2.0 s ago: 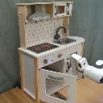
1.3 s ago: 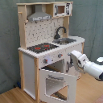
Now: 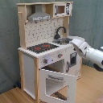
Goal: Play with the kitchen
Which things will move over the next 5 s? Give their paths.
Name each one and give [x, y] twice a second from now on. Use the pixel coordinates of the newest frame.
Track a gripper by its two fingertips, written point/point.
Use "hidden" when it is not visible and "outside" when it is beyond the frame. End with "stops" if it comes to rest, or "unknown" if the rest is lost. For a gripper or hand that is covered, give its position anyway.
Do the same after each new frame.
gripper: [70, 42]/[74, 48] [71, 38]/[75, 44] [72, 35]/[77, 40] [73, 32]/[78, 35] [73, 29]/[79, 32] [72, 27]/[78, 28] [70, 25]/[76, 25] [67, 23]/[73, 23] [64, 22]/[69, 21] [61, 22]/[67, 20] [59, 21]/[65, 19]

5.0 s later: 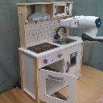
white toy microwave door: [62, 10] [62, 10] [62, 10] [62, 10] [62, 10] [62, 10] [62, 10] [62, 10] [63, 10] [64, 10] [66, 10]
gripper: [59, 21]/[65, 19] [58, 17]/[64, 16] [60, 13]/[66, 12] [59, 15]/[65, 14] [57, 13]/[63, 13] [54, 13]/[60, 12] [53, 13]/[59, 13] [57, 13]/[57, 13] [59, 13]/[59, 13] [61, 13]/[61, 13] [63, 13]/[63, 13]

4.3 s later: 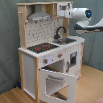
white toy microwave door: [64, 10] [65, 10] [66, 10] [67, 10] [66, 10] stops
gripper: [60, 13]/[60, 13] [62, 13]/[62, 13] [64, 13]/[64, 13] [66, 13]/[66, 13] [64, 12]/[69, 12] [67, 5]/[72, 5] outside outside outside outside outside

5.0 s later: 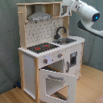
gripper: outside outside/[67, 1] outside/[66, 2] outside/[66, 3] outside/[66, 4] outside/[65, 5] outside/[64, 5] outside/[63, 6] outside/[61, 8] [57, 1]/[58, 10] [55, 3]/[55, 12]

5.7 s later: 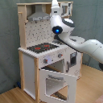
white toy microwave door: [65, 10] [65, 10] [65, 10] [66, 10] [67, 10] hidden hidden hidden [75, 10] [76, 10] [77, 10]
gripper: [53, 8]/[53, 8] [52, 7]/[52, 7] [52, 10]/[52, 10] [57, 10]/[57, 10] [64, 9]/[64, 9] [68, 10]/[68, 10] [72, 9]/[72, 9] [73, 9]/[73, 9] [75, 8]/[75, 8] [78, 9]/[78, 9] [80, 10]/[80, 10]

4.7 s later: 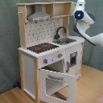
gripper: [79, 9]/[79, 9] [80, 10]/[80, 10] [80, 5]/[78, 15] [76, 5]/[74, 15] [71, 7]/[69, 17] [68, 11]/[67, 22] [67, 16]/[67, 26] [67, 23]/[68, 32] [68, 30]/[70, 38] [69, 35]/[72, 42] [72, 38]/[75, 45]

